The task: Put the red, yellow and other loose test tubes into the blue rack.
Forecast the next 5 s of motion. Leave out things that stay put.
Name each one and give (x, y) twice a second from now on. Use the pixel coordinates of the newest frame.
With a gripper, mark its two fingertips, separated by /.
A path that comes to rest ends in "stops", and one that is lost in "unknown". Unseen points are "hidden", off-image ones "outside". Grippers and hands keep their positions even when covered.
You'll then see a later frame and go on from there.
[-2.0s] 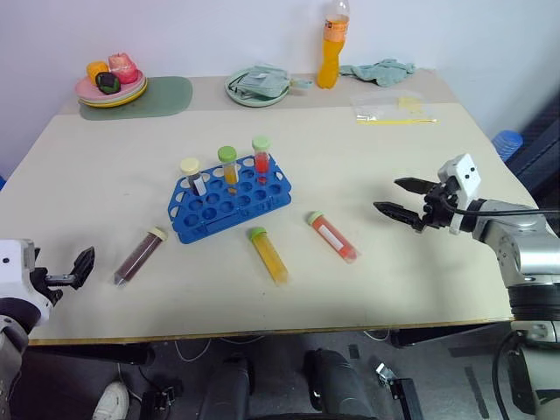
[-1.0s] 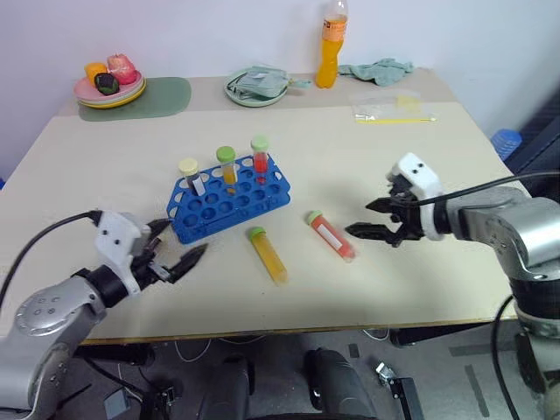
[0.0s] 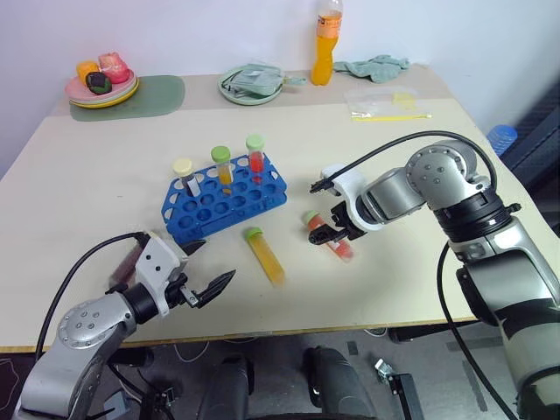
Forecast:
red test tube with green cap: (329, 235) (326, 235) (277, 171) (267, 158) (267, 165) (270, 173) (265, 179) stops
yellow test tube with green cap: (265, 255) (265, 255) (263, 255) (265, 255) (264, 255) (264, 255) (260, 255) (262, 255) (262, 247) (261, 233) (245, 183)
left gripper: (207, 241)/(236, 270) (212, 241)/(242, 271) (201, 233)/(232, 260) (200, 215)/(235, 239) (209, 219)/(243, 242) (207, 222)/(241, 247) (182, 225)/(217, 247) (176, 240)/(208, 264) (173, 247)/(206, 270) (171, 249)/(205, 271) (168, 245)/(203, 267)
right gripper: (310, 240)/(333, 219) (315, 234)/(329, 224) (266, 173)/(283, 163) (257, 154)/(274, 149) (258, 161)/(273, 155) (252, 170)/(279, 158) (286, 218)/(305, 198) (261, 241)/(283, 222) (250, 243)/(270, 226) (251, 232)/(268, 219) (237, 185)/(252, 174)

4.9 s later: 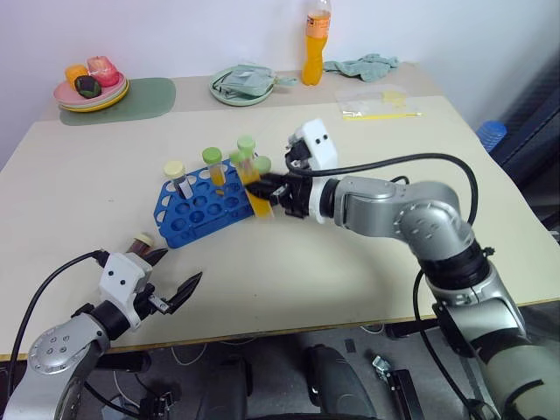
red test tube with green cap: (263, 180) (267, 180) (266, 180) (267, 180) (268, 180) (269, 180) (263, 180) (266, 180) (278, 179) stops
yellow test tube with green cap: (252, 185) (216, 175) (220, 176) (227, 182) (234, 190) (235, 193) (230, 193) (233, 193) (244, 192) stops
dark brown test tube with cream cap: (126, 263) (130, 261) hidden hidden hidden (132, 260) (127, 263) (133, 247) (168, 182) (204, 186) (204, 186)
left gripper: (168, 249)/(202, 271) (167, 228)/(205, 248) (173, 214)/(213, 235) (177, 221)/(214, 241) (165, 232)/(200, 248) (128, 247)/(151, 248) (131, 251)/(148, 258) (131, 236)/(146, 243) (161, 173)/(177, 183) (191, 175)/(212, 179) (180, 175)/(213, 182)
right gripper: (244, 186)/(260, 176) (207, 178)/(223, 166) (212, 179)/(227, 169) (219, 184)/(234, 175) (216, 187)/(238, 165) (209, 190)/(234, 152) (230, 243)/(240, 195) (235, 242)/(247, 197) (265, 235)/(282, 202) stops

